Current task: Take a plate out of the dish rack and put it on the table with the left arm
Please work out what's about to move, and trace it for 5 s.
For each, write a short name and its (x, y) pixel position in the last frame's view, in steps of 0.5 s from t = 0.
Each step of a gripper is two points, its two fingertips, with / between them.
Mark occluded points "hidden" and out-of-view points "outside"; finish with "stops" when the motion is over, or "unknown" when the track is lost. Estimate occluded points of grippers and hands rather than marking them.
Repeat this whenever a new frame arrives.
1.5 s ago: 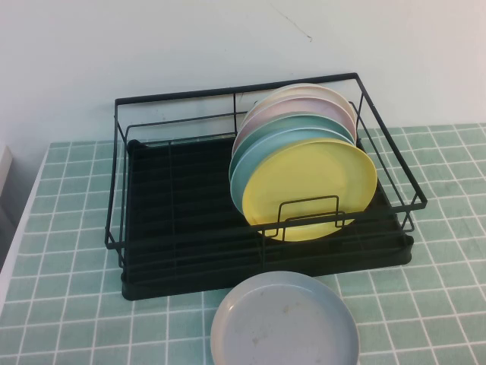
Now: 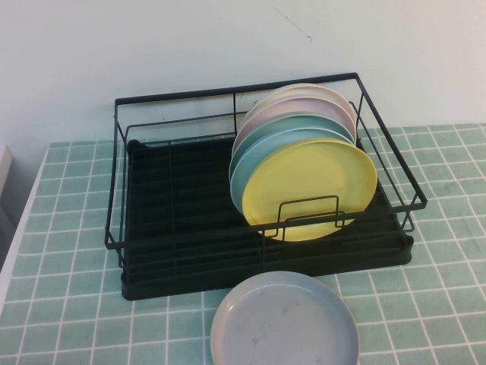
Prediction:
yellow plate: (309, 190) (309, 190) (309, 190) (309, 190) (309, 190) (309, 190) (309, 190) (309, 190) (312, 185) (316, 179) (327, 138)
robot's left gripper: outside outside outside outside outside (136, 135)/(136, 135) (182, 141)/(186, 144) (243, 143)/(260, 162) (251, 162)/(275, 179) (270, 163)/(277, 167) (264, 97)/(269, 101)

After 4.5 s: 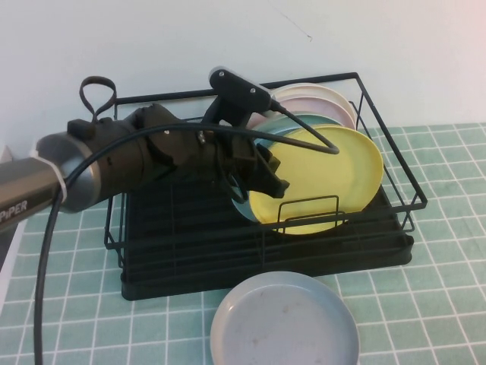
yellow plate: (316, 179) (327, 138) (292, 210) (284, 297) (284, 318) (289, 336) stops
robot's left gripper: (270, 163)/(277, 167) (264, 97)/(269, 101) (209, 220)/(216, 223) (214, 310)/(220, 309) (225, 331)/(238, 329) (179, 288)/(209, 294) (128, 281)/(128, 281) (115, 293)/(115, 293) (77, 295)/(77, 295) outside outside

